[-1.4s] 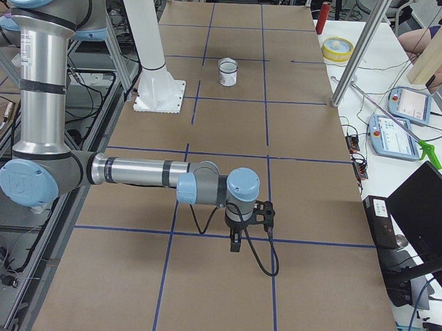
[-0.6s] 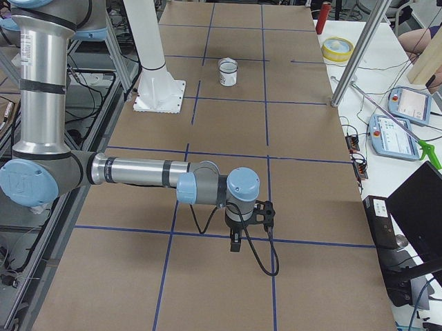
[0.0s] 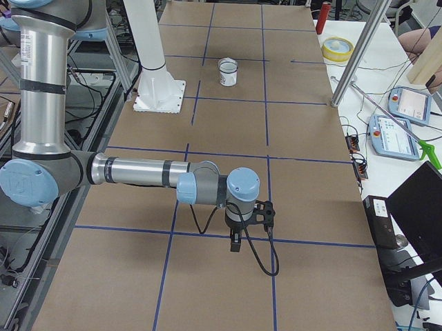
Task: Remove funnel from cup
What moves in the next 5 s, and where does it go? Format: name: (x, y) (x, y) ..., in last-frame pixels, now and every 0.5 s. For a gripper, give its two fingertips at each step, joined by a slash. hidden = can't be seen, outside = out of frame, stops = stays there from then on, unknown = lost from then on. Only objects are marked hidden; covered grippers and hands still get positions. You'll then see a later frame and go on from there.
clear funnel: (229, 69) (229, 69) (229, 69) (229, 69) (229, 69) (229, 69) (229, 69) (230, 65) (232, 54) (246, 47) (266, 43)
robot's left gripper: outside (260, 8)/(263, 12) (254, 31)/(258, 36) (241, 48)/(244, 55) (226, 62)/(228, 71) (227, 67)/(229, 75) (228, 72)/(229, 75) (228, 71)/(228, 71) (232, 60)/(232, 60) (251, 45)/(251, 46) (272, 43)/(272, 43)

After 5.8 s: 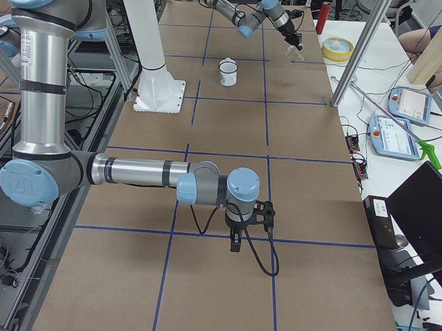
clear funnel: (294, 54) (293, 61) (291, 68) stops
robot's left gripper: (298, 52)/(299, 52) (297, 61)/(298, 60) (295, 66)/(295, 66) (292, 67)/(296, 67) (284, 62)/(292, 65) (267, 48)/(273, 54) (250, 40)/(255, 46) (234, 48)/(237, 55) (225, 55)/(227, 62) (226, 61)/(229, 67) (225, 60)/(228, 67)

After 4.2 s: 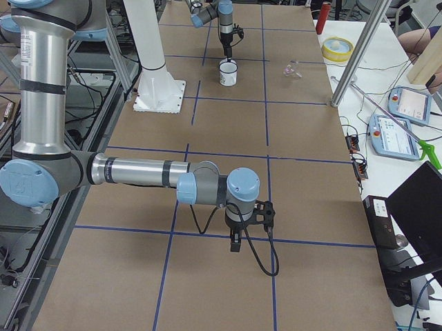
robot's left gripper: (225, 58)/(228, 65) (225, 60)/(228, 67) (226, 61)/(228, 66) (226, 62)/(228, 65) (227, 53)/(228, 56) (230, 54)/(232, 57) (230, 56)/(232, 59) (229, 60)/(231, 64) stops

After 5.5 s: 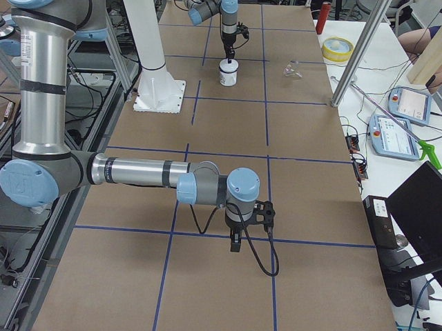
robot's left gripper: (227, 62)/(228, 65) (227, 62)/(228, 66) (225, 58)/(229, 67) (232, 49)/(236, 58) (251, 28)/(252, 36) (263, 3)/(262, 11) outside outside outside stops

